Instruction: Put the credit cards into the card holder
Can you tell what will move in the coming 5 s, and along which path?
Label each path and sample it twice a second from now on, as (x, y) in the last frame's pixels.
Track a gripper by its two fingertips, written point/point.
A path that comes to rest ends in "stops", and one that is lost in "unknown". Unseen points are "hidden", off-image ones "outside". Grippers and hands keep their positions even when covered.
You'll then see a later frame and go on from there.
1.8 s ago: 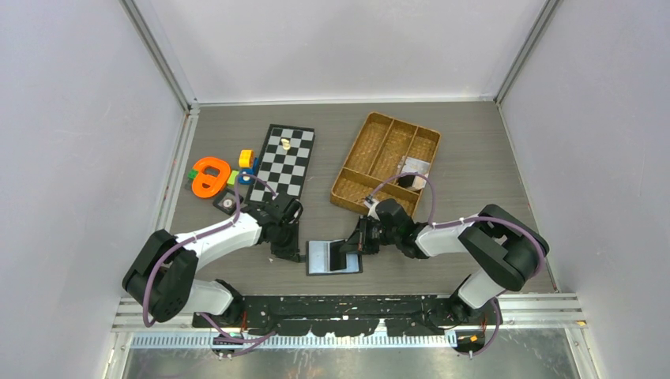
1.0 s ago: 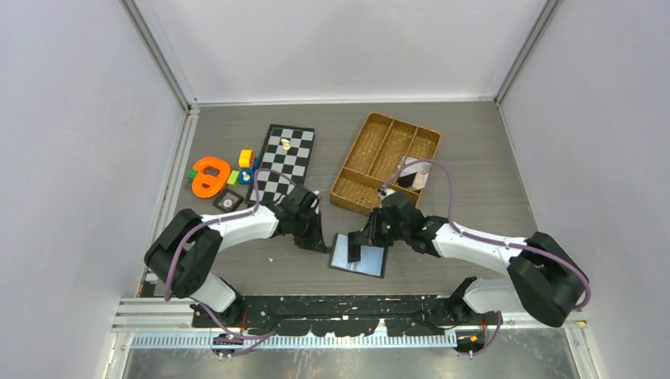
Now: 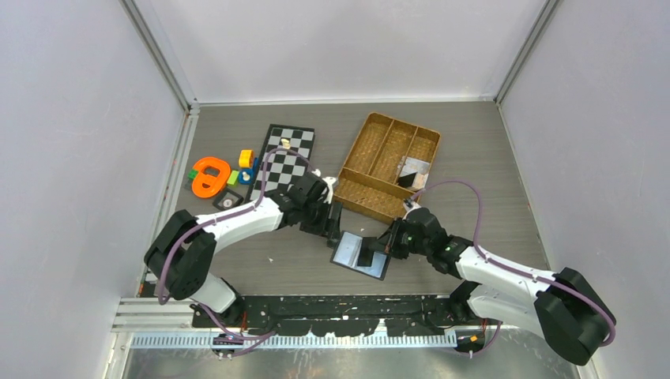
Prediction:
open card holder with light blue sleeves: (361, 255) (361, 255) (359, 254) (358, 254) (358, 254) (358, 254) (358, 254) (360, 256) (372, 260) (376, 261) (378, 261)
robot's left gripper: (322, 233)/(339, 237) (330, 238)/(346, 244) (332, 241)/(342, 245) (333, 241)/(339, 244) (334, 242)/(338, 243) (334, 242)/(338, 243) (335, 243)/(338, 244) (338, 243)/(341, 244) (335, 246)/(343, 248) (337, 249)/(349, 252) (342, 254)/(347, 255)
robot's right gripper: (370, 247)/(370, 247) (370, 250)/(370, 250) (368, 248)/(368, 248) (366, 249)/(366, 249) (365, 250)/(365, 250) (367, 250)/(367, 250) (365, 249)/(365, 249) (360, 249)/(361, 249) (366, 249)/(375, 252) (375, 252)/(388, 255) (374, 256)/(383, 259)

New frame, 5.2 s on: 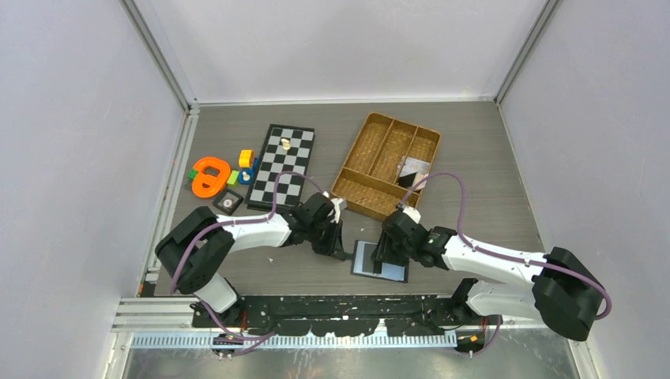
open card holder with light blue sleeves: (380, 262) (381, 262) (382, 262) (381, 261) (380, 261) (375, 260) (366, 258) stops
black credit card: (373, 259) (373, 259) (374, 260) (371, 258) (368, 257) (362, 256) (353, 255) stops
robot's left gripper: (343, 257)/(344, 257) (344, 258)/(345, 258) (344, 258)/(345, 258) (344, 258)/(345, 258) (344, 258)/(345, 258) (340, 256)/(341, 256) (318, 252)/(329, 253) (292, 219)/(319, 220) (269, 194)/(297, 198) stops
robot's right gripper: (373, 257)/(381, 259) (373, 257)/(381, 260) (379, 256)/(389, 259) (375, 258)/(384, 261) (369, 258)/(377, 261) (367, 254)/(376, 256) (396, 202)/(417, 207) (418, 175)/(439, 182) (411, 176)/(432, 182) (412, 180)/(431, 186) (416, 177)/(433, 183)

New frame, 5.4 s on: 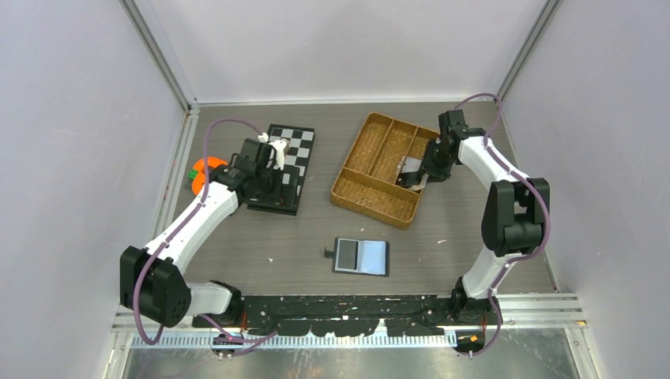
robot's left gripper: (269, 196)/(296, 201) (270, 197)/(297, 202) (271, 197)/(297, 202) (271, 198)/(298, 202) (272, 198)/(298, 203) (274, 198)/(300, 203) (280, 199)/(304, 203) (296, 186)/(318, 187) (318, 177)/(339, 177) (332, 173)/(352, 172) (337, 171)/(357, 170)

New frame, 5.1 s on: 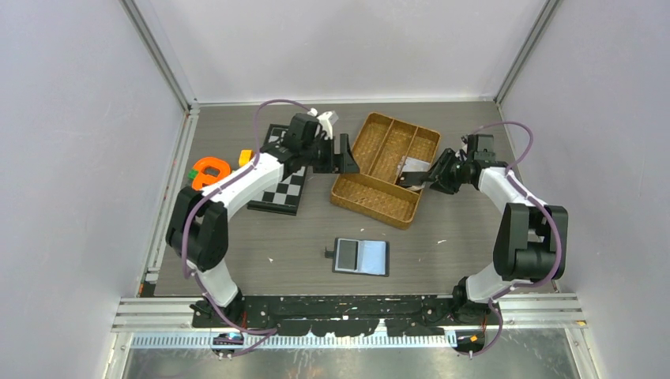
robot's left gripper: (340, 171)/(359, 170) (376, 165)/(394, 166) (404, 172)/(420, 176) (408, 177)/(421, 181) (405, 180)/(417, 184) (406, 179)/(416, 182) (405, 179)/(415, 182) (405, 178)/(412, 181) (400, 175)/(404, 176) (392, 170)/(396, 172) (388, 167)/(392, 169)
robot's right gripper: (422, 179)/(431, 186) (424, 176)/(435, 184) (439, 172)/(449, 181) (455, 173)/(466, 182) (455, 176)/(465, 184) stops

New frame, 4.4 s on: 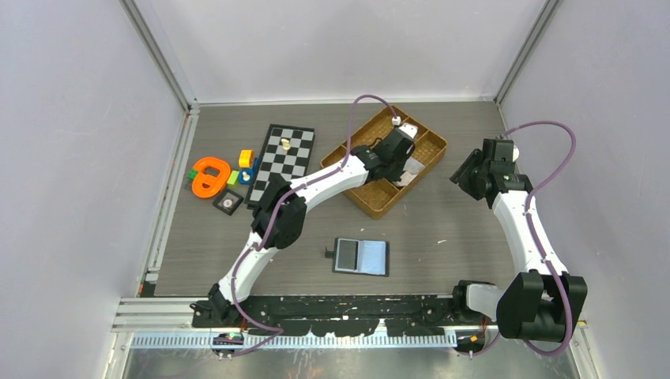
black credit card: hidden hidden hidden hidden (384, 176) (359, 195) (362, 214) (362, 203) (361, 196) (355, 206) (344, 233)
robot's left gripper: (393, 171)/(396, 172) (389, 167)/(393, 168) (388, 168)/(392, 170) (392, 171)/(392, 171) (381, 158)/(381, 158) (350, 203)/(350, 203) (349, 209)/(349, 209) (351, 208)/(354, 210) (359, 200)/(359, 201) (348, 211)/(348, 211) (343, 246)/(343, 245)
robot's right gripper: (453, 179)/(463, 187) (452, 179)/(463, 188) (452, 179)/(463, 188) (450, 178)/(460, 186) (419, 163)/(430, 171) (363, 196)/(370, 194) (357, 213)/(359, 211) (361, 200)/(361, 200) (360, 192)/(360, 192) (377, 198)/(391, 201) (384, 248)/(397, 253)

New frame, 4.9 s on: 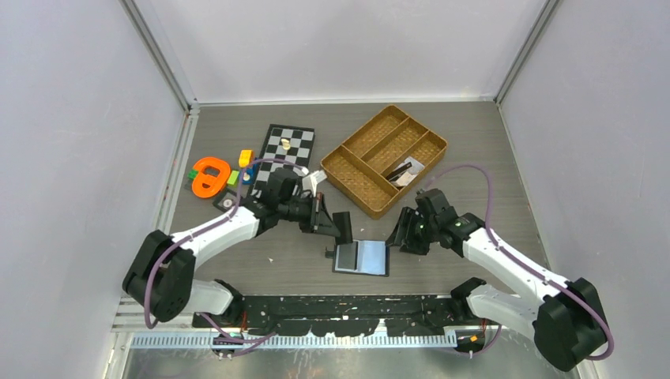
black credit card: (342, 227) (350, 248) (352, 252) (353, 253) (354, 255) (355, 255) (356, 256) (356, 257) (357, 257) (361, 257) (362, 258)
robot's left gripper: (339, 234)/(340, 234) (347, 253)/(347, 253) (348, 256)/(349, 256) (349, 257)/(350, 257) (351, 259)/(351, 259) (352, 259)/(353, 258) (352, 259)/(353, 259) (352, 260)/(353, 260) (353, 260)/(353, 260) (357, 261)/(358, 260) (357, 261)/(359, 261)
robot's right gripper: (386, 244)/(399, 249) (381, 251)/(392, 256) (380, 253)/(391, 258) (380, 254)/(390, 259) stops

